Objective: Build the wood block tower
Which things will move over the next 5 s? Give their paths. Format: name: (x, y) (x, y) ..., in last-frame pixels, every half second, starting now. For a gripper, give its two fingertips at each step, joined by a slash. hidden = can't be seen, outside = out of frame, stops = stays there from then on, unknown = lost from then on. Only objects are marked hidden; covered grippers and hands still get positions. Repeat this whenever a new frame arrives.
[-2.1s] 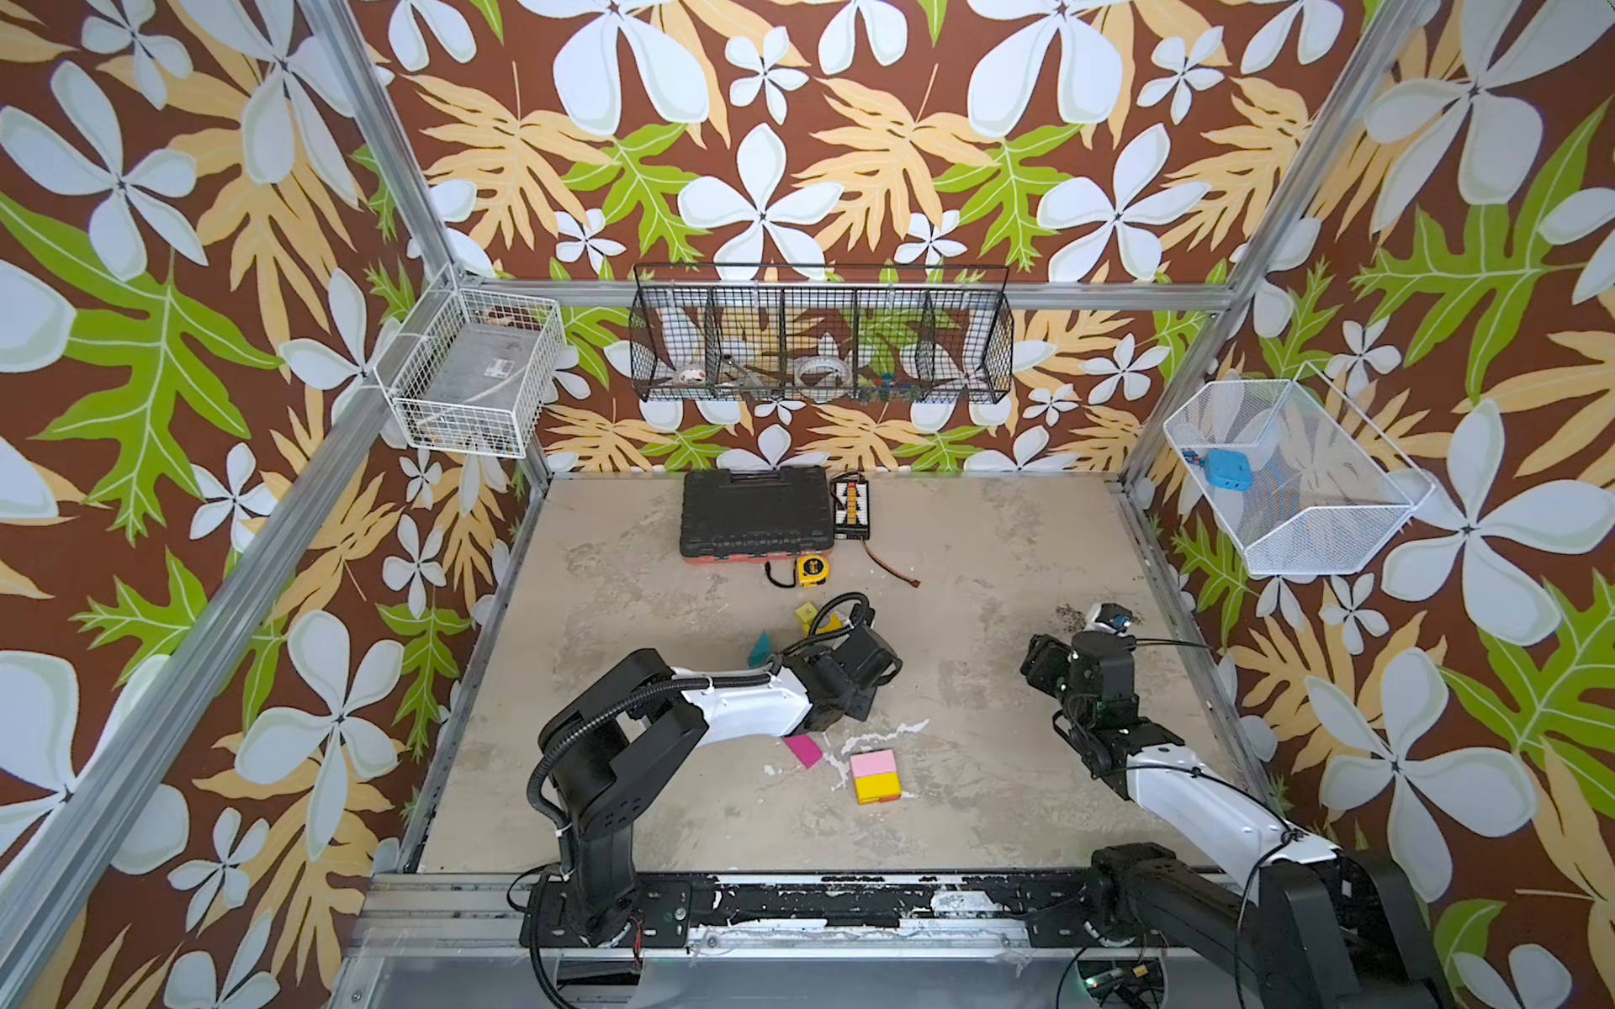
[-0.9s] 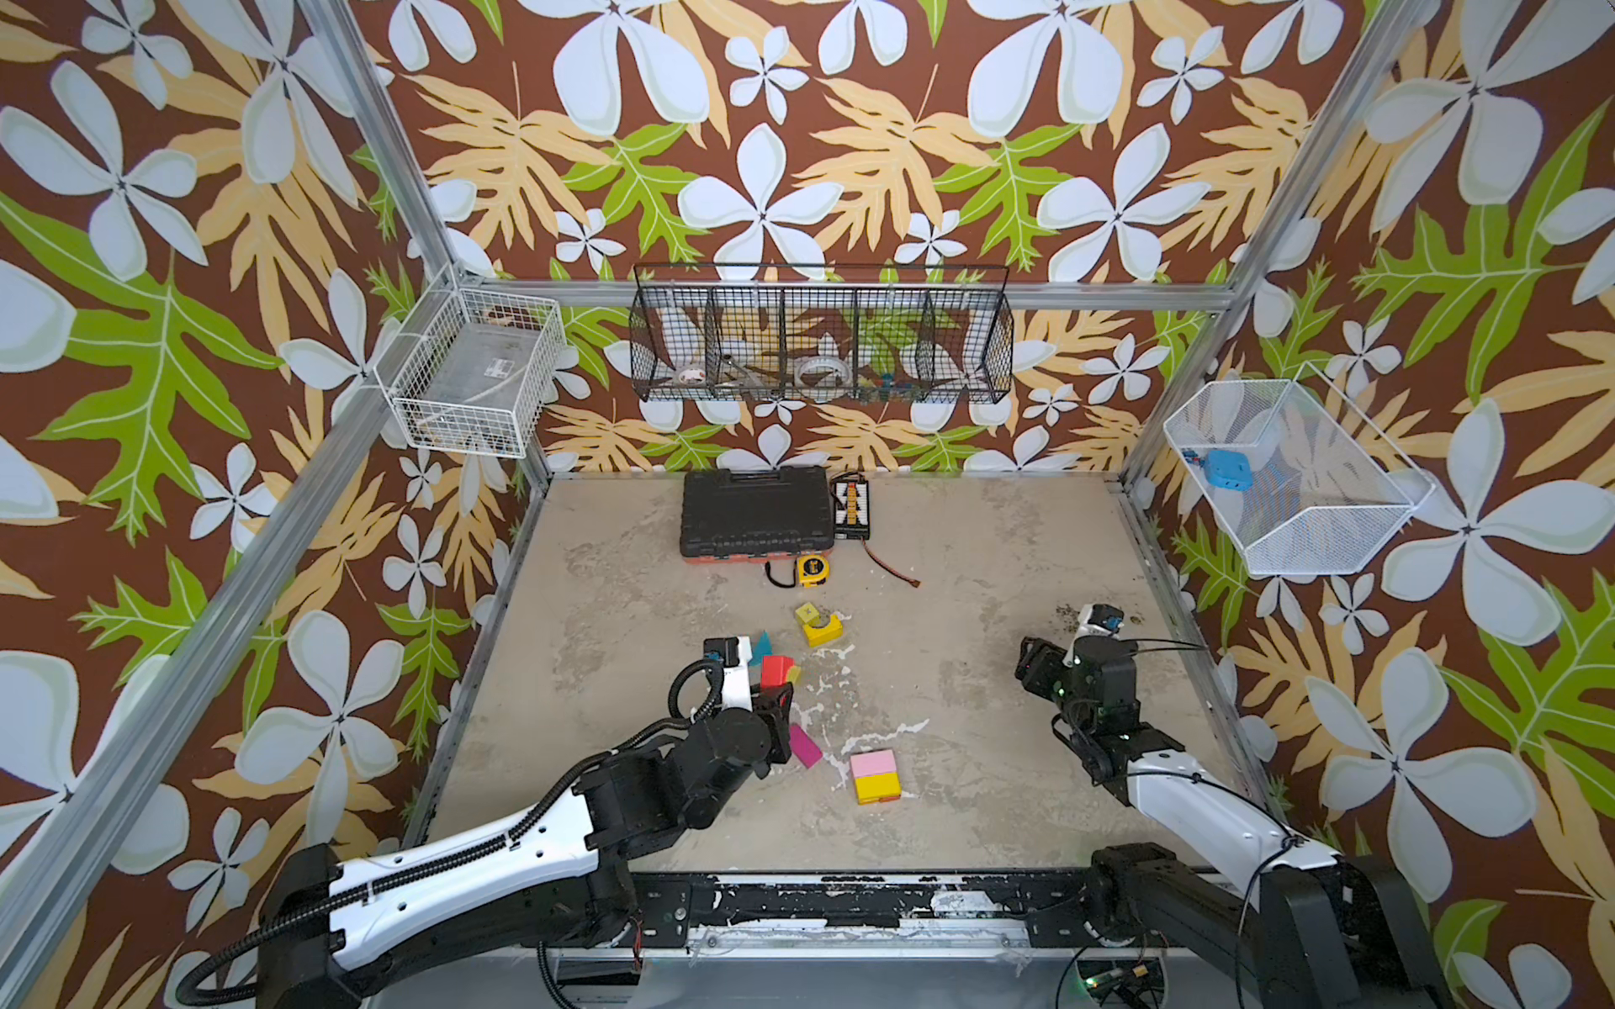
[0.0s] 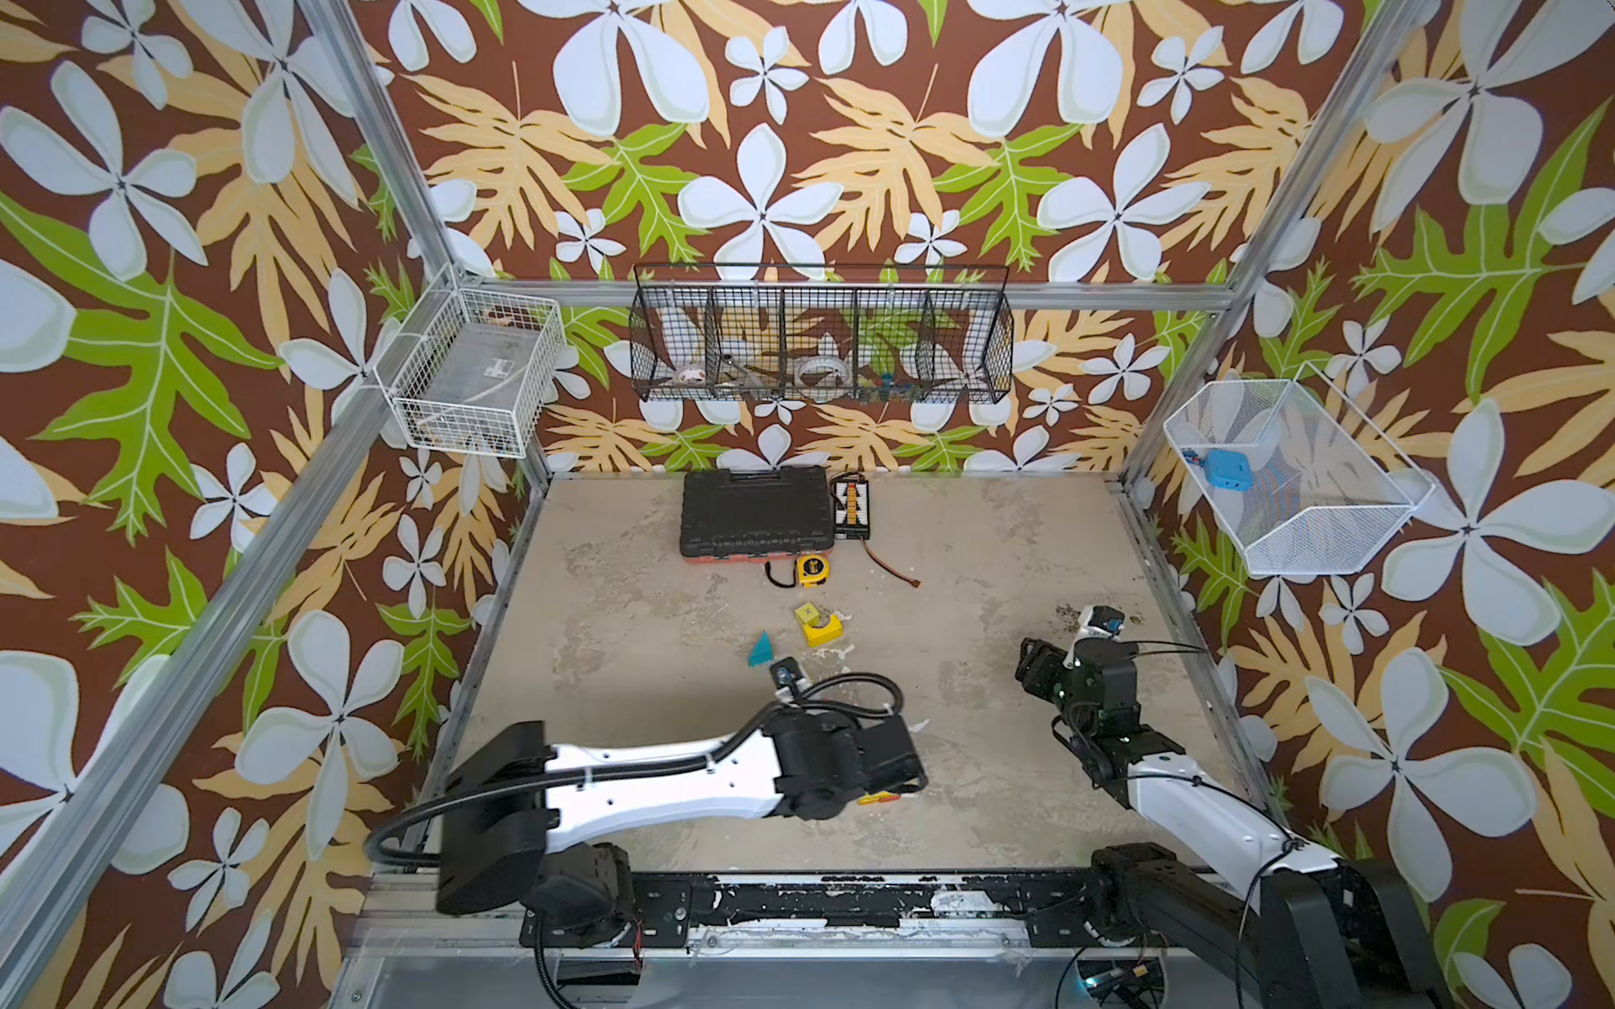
robot's left gripper: (819, 740)/(840, 730) (873, 780)/(894, 772) (879, 782)/(900, 776) (880, 777)/(901, 772) (874, 778)/(896, 774) (874, 778)/(896, 774) (868, 785)/(901, 779) (869, 784)/(904, 777) (873, 783)/(906, 777) (876, 783)/(910, 777) (862, 771)/(898, 764)

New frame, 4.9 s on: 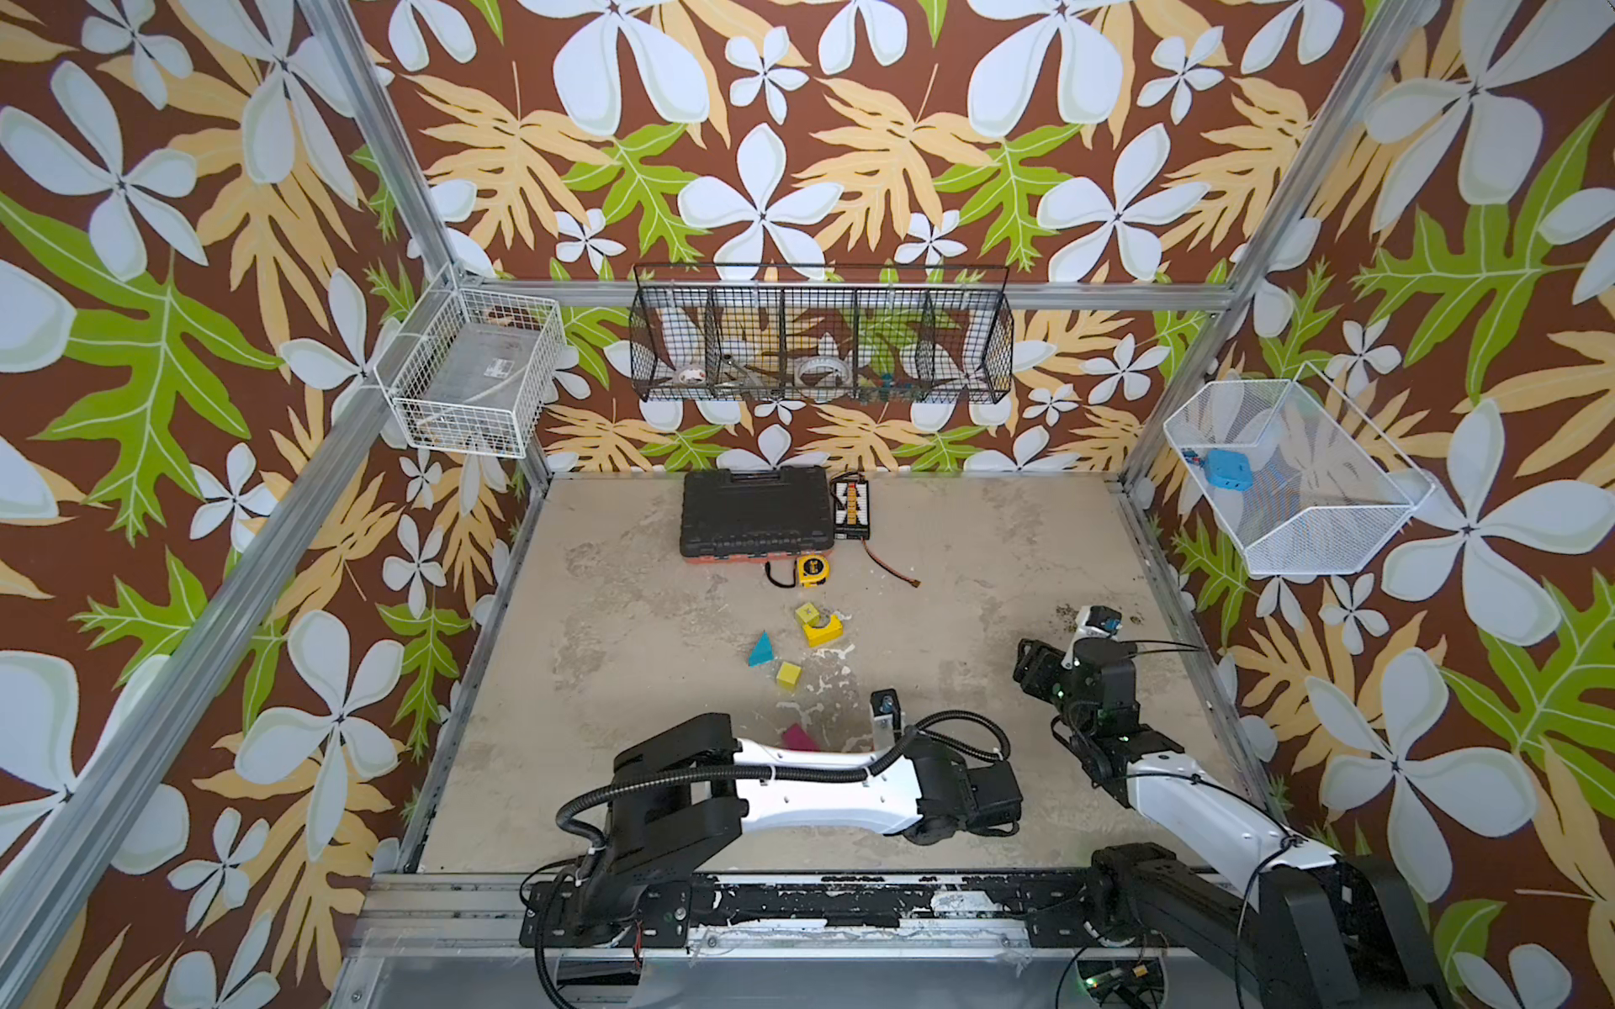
robot's left gripper: (869, 779)/(905, 773) (816, 742)/(871, 728) (775, 672)/(821, 666) (797, 605)/(857, 619) (819, 601)/(868, 622) (814, 622)/(854, 643) (818, 622)/(856, 642) (826, 628)/(845, 638) (826, 628)/(843, 637) (834, 626)/(842, 630) (841, 634)/(850, 638)

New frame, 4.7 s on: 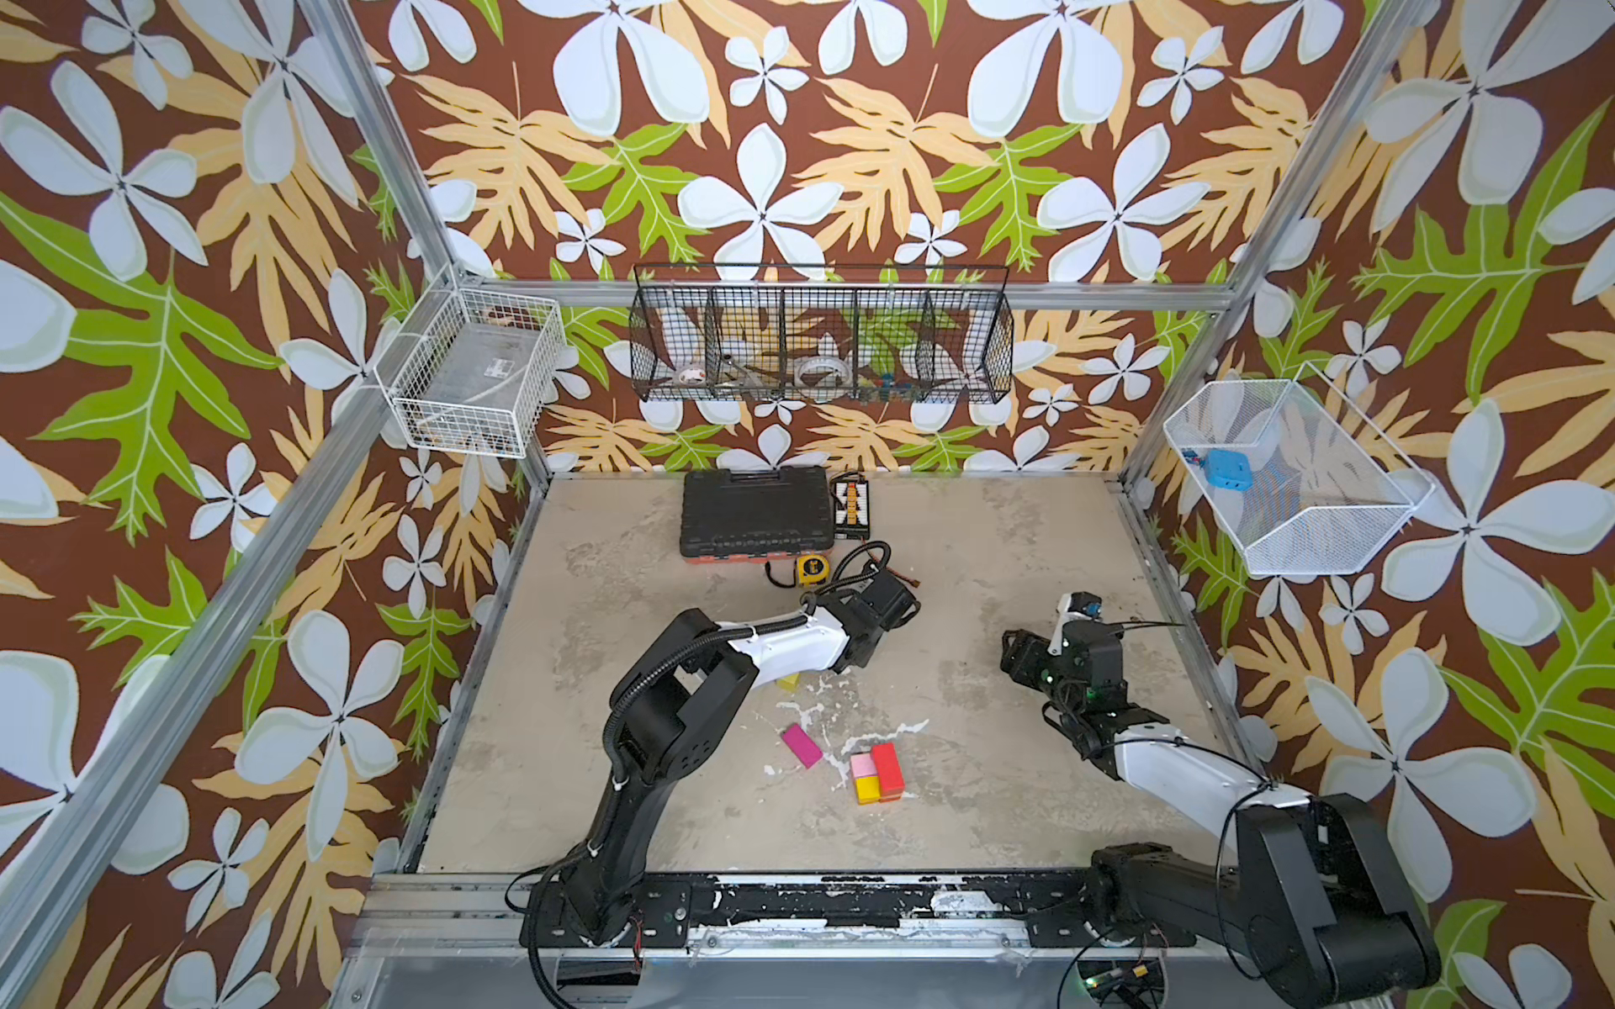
robot's left gripper: (835, 627)/(842, 630) (854, 644)/(863, 646) (911, 639)/(917, 637) (933, 642)/(938, 637) (921, 648)/(930, 640) (896, 645)/(928, 625) (757, 621)/(814, 608) (617, 685)/(680, 653) stops
robot's right gripper: (1005, 635)/(1042, 649) (1005, 635)/(1041, 649) (1005, 635)/(1041, 649) (1004, 634)/(1040, 648) (1004, 634)/(1040, 648) (1003, 635)/(1040, 649) (991, 629)/(1028, 642) (939, 635)/(984, 641) (911, 646)/(951, 647) (899, 648)/(929, 648) (908, 650)/(928, 649)

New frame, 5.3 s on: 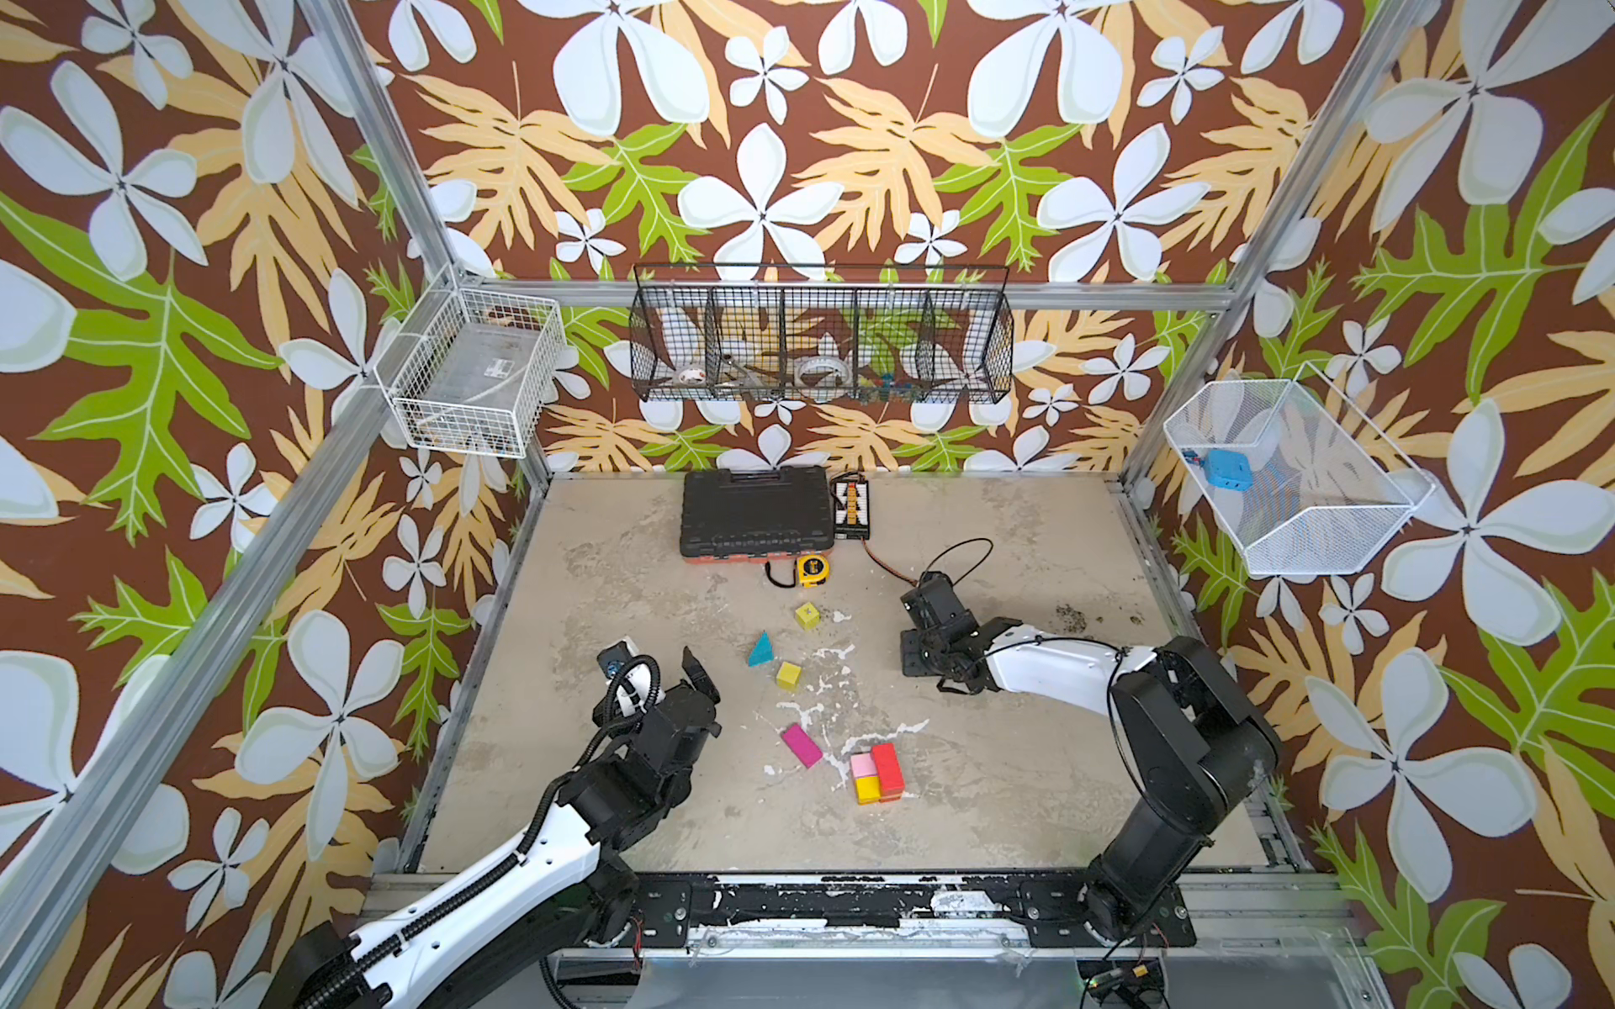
yellow arch block: hidden hidden (929, 696) (880, 743) hidden hidden hidden hidden hidden hidden hidden
robot's left gripper: (623, 683)/(687, 652) (626, 681)/(690, 652) (627, 681)/(691, 652) (656, 684)/(716, 661) (708, 713)/(759, 699) (719, 712)/(768, 701) stops
robot's right gripper: (912, 650)/(926, 650) (922, 652)/(937, 651) (931, 686)/(946, 685) (865, 751)/(880, 746) (846, 772)/(862, 768) (843, 773)/(859, 768) (855, 770)/(871, 766) stops

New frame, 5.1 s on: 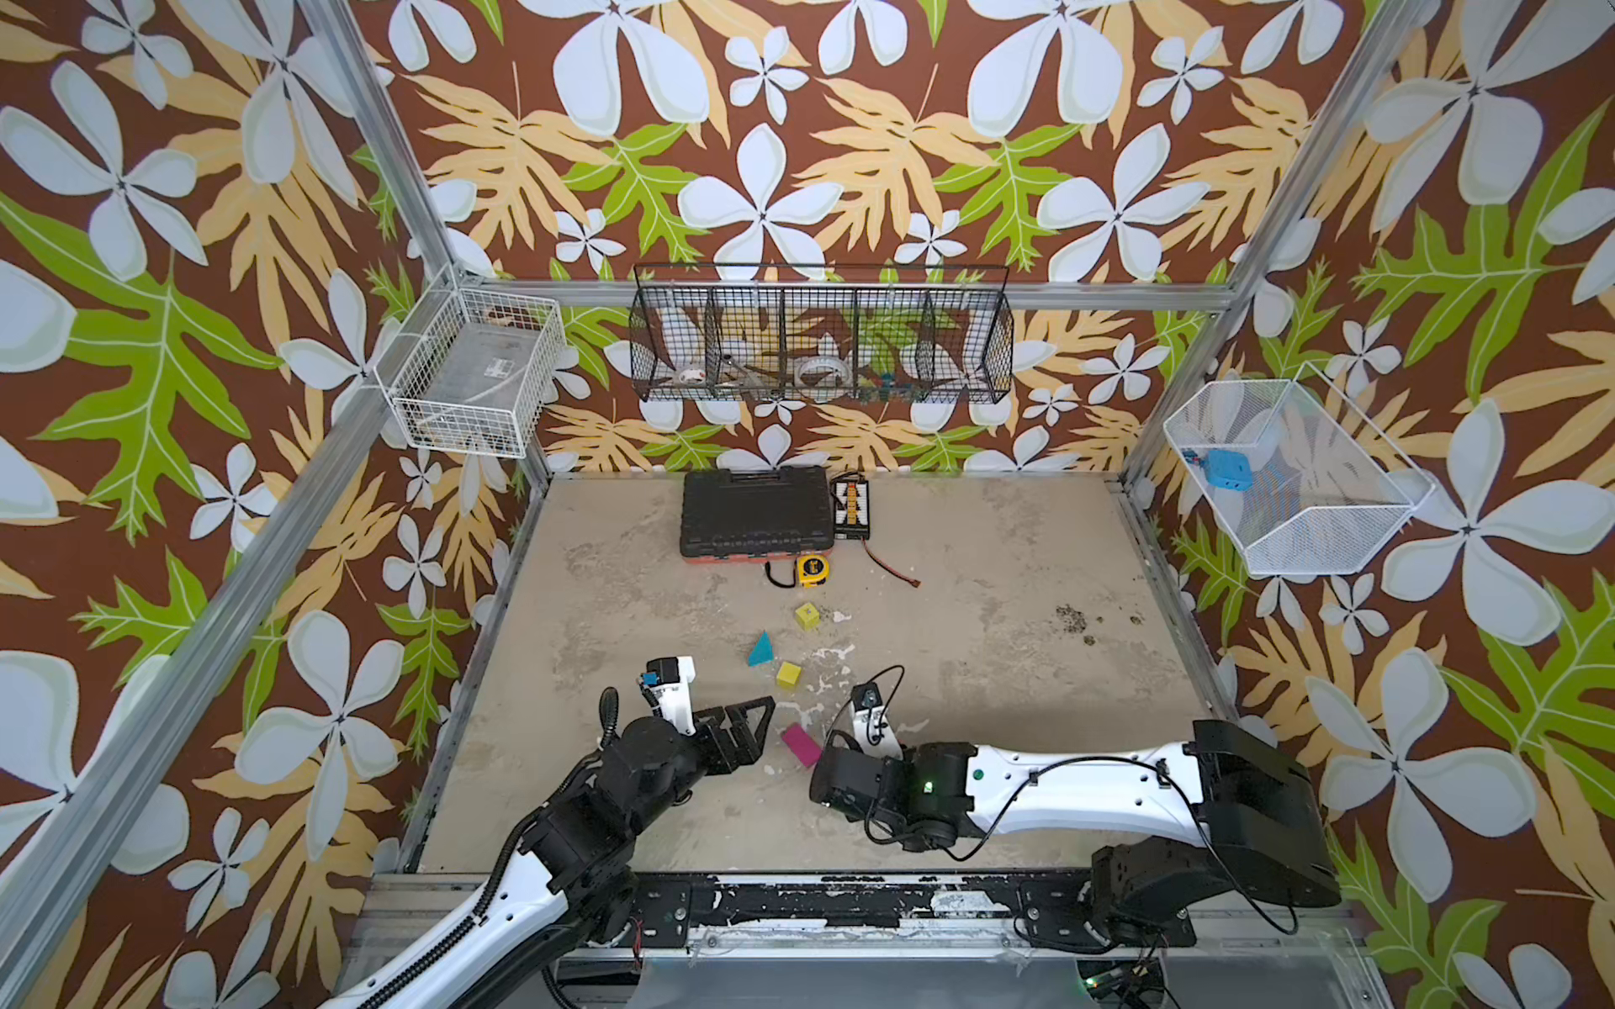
robot's right gripper: (848, 769)/(877, 762) (852, 753)/(909, 742) (845, 769)/(909, 751) (845, 774)/(903, 757) stops

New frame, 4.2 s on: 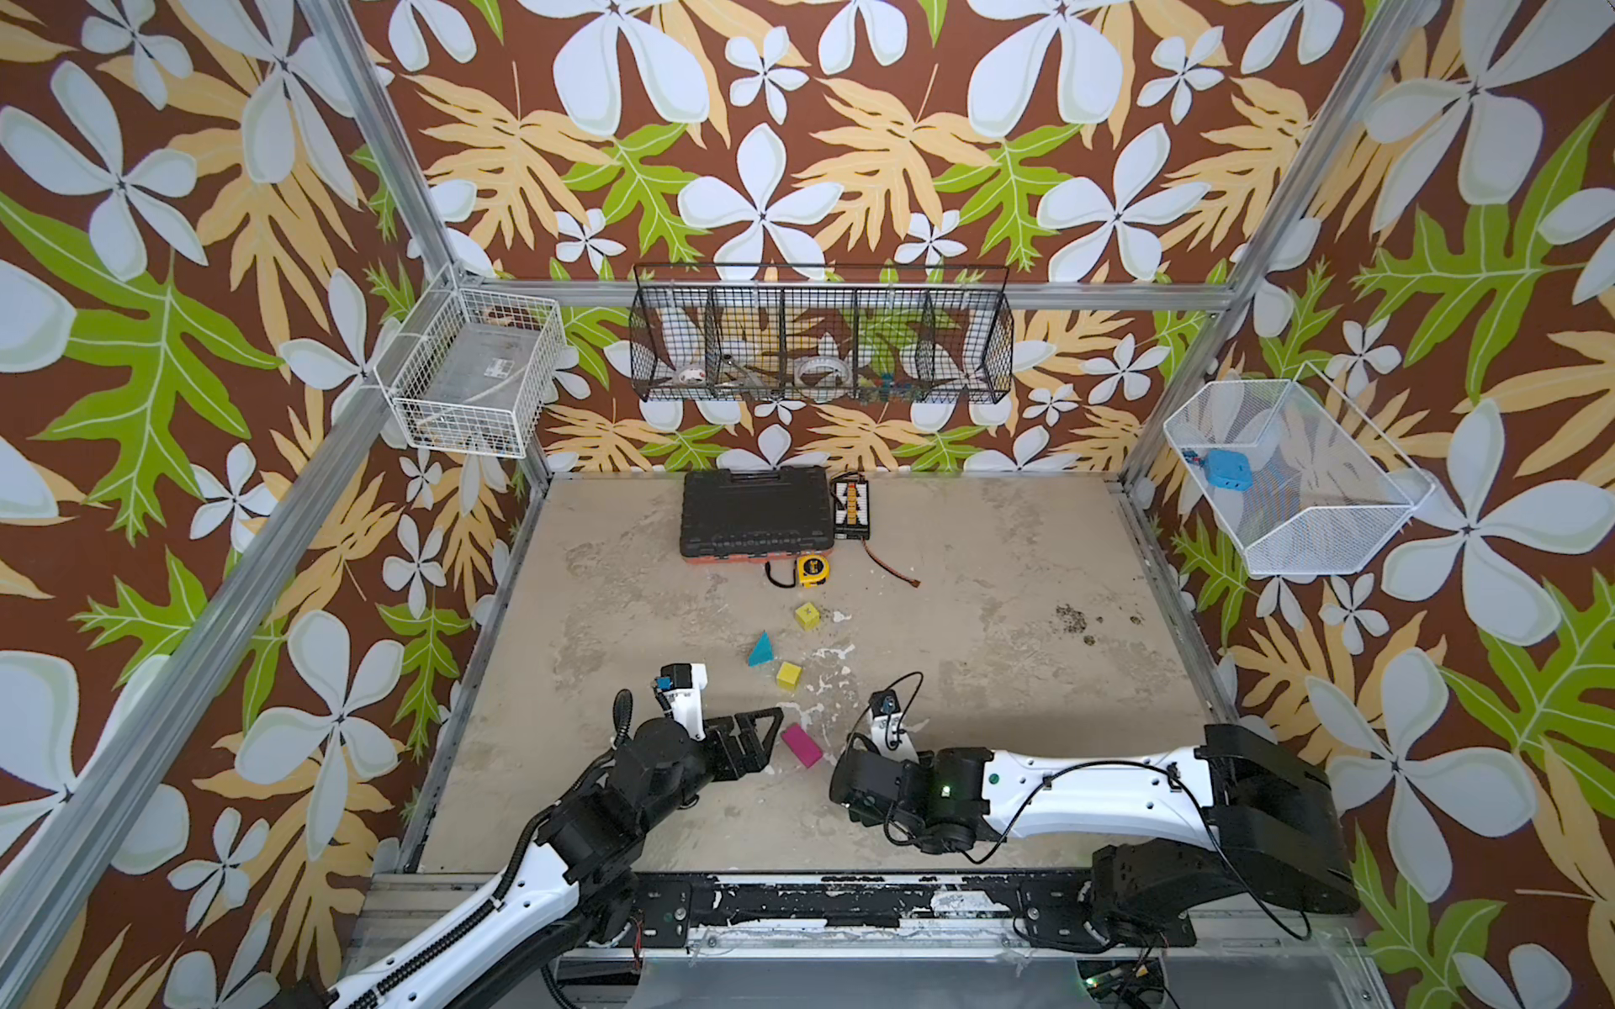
yellow arch block: hidden hidden hidden hidden hidden (863, 812) (833, 814) (820, 815) hidden hidden hidden
robot's left gripper: (733, 721)/(780, 713) (733, 721)/(780, 713) (697, 709)/(745, 679) (651, 700)/(697, 648) (646, 699)/(693, 644) (640, 701)/(693, 655) (637, 692)/(697, 656) (654, 725)/(707, 688) (658, 731)/(706, 694) (670, 728)/(718, 694) (698, 712)/(740, 686)
robot's right gripper: (851, 780)/(901, 771) (848, 779)/(898, 770) (842, 750)/(900, 738) (798, 736)/(849, 709) (780, 764)/(822, 731) (787, 761)/(818, 738) (784, 749)/(816, 726) (795, 765)/(834, 739) (807, 842)/(846, 812) (810, 842)/(831, 826) (808, 818)/(820, 811)

